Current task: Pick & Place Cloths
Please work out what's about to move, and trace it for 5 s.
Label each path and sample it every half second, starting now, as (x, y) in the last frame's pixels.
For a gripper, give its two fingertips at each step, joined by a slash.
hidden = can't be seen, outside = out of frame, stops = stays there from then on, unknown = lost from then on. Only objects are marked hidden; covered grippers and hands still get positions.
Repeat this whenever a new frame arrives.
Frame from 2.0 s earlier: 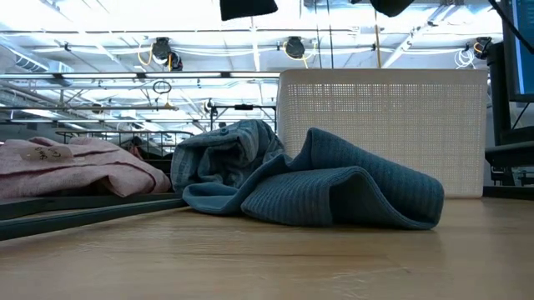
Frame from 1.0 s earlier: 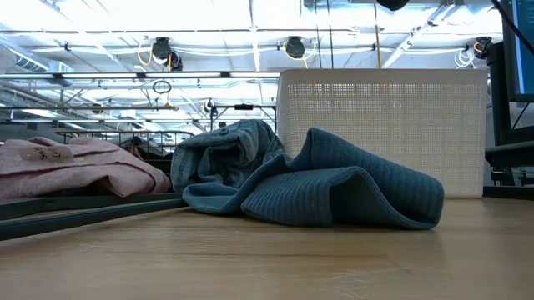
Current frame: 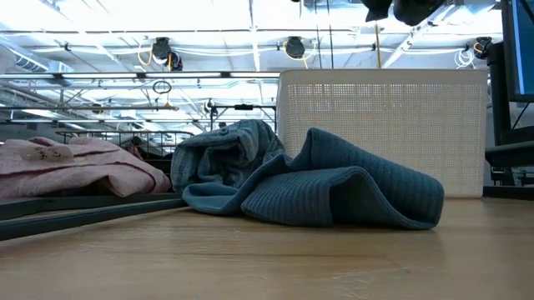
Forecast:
robot's left gripper: outside outside outside outside outside outside (97, 3)/outside (132, 47)/(146, 49) (139, 92)/(151, 95) (139, 117)/(149, 121) (138, 133)/(144, 141)

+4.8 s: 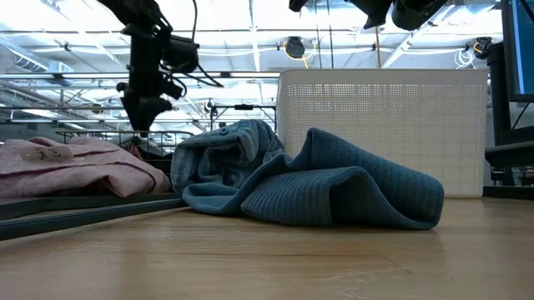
gray cloth: (130, 155) (130, 151) (131, 147) (132, 124) (139, 89) (147, 84) (160, 83) (152, 92) (142, 110) (135, 133) (136, 143)
robot's left gripper: (139, 128)/(146, 135) (134, 135)/(138, 141) (139, 141)/(139, 142) (138, 98)/(138, 98) (149, 53)/(149, 53) (144, 63)/(144, 63) (144, 64)/(144, 64) (144, 63)/(144, 63) (147, 81)/(147, 81) (138, 104)/(138, 104) (139, 117)/(139, 117)

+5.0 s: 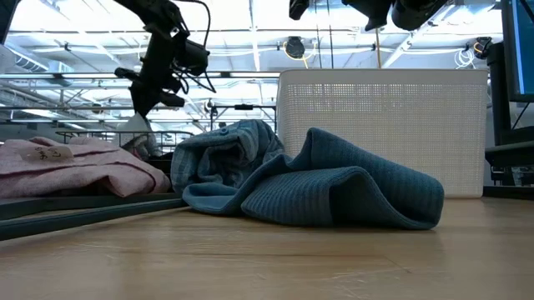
robot's left gripper: (139, 117)/(139, 117) (135, 143)/(135, 143) (135, 143)/(139, 145) (133, 104)/(146, 103) (152, 40)/(159, 28) (156, 7)/outside outside outside stops
robot's right gripper: outside outside outside outside outside outside outside outside (308, 89)/(307, 90) (314, 98)/(298, 122) (321, 164)/(303, 172)

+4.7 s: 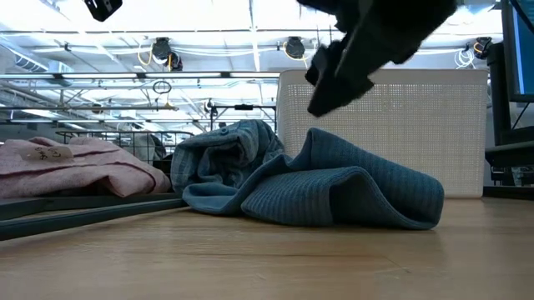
blue ribbed towel: (325, 187) (329, 192) (333, 197) (328, 190) (292, 138) hidden hidden hidden (239, 10) (252, 18) (254, 22)
robot's right gripper: (322, 124)/(302, 146) (318, 172)/(301, 178) (317, 197)/(304, 198) (331, 220)/(330, 220) (299, 143)/(299, 144) outside outside outside outside outside outside

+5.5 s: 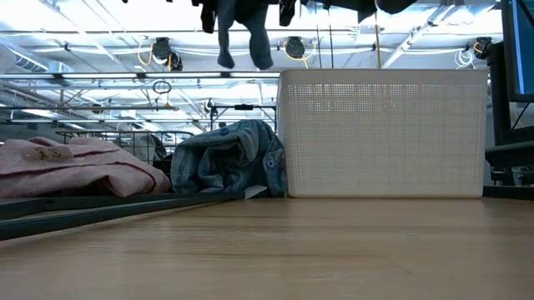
blue ribbed towel: (244, 18) (232, 19) (182, 7) hidden hidden hidden hidden hidden hidden hidden hidden
robot's right gripper: outside outside outside/(257, 8) outside/(257, 5) outside/(257, 5) outside/(256, 10) outside/(256, 8) outside/(256, 8) outside/(256, 8) outside/(262, 8) outside

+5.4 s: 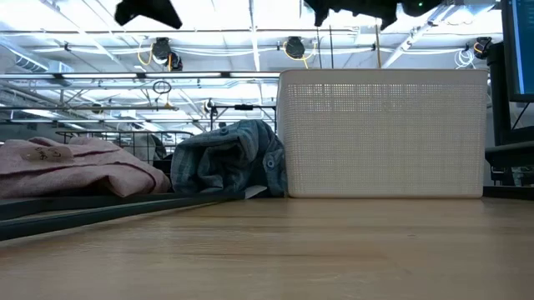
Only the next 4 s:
rolled denim garment: (230, 161) (230, 161) (230, 161) (230, 161) (230, 161) (230, 161) (228, 170) stops
robot's left gripper: (177, 28)/(178, 27) outside (229, 35)/(229, 33) (233, 73)/(233, 72) (235, 97)/(239, 89) (246, 122)/(256, 116) (243, 159)/(253, 159) (238, 183)/(247, 183) (244, 180)/(245, 180)
robot's right gripper: outside outside outside outside/(333, 2) outside outside/(366, 0) stops

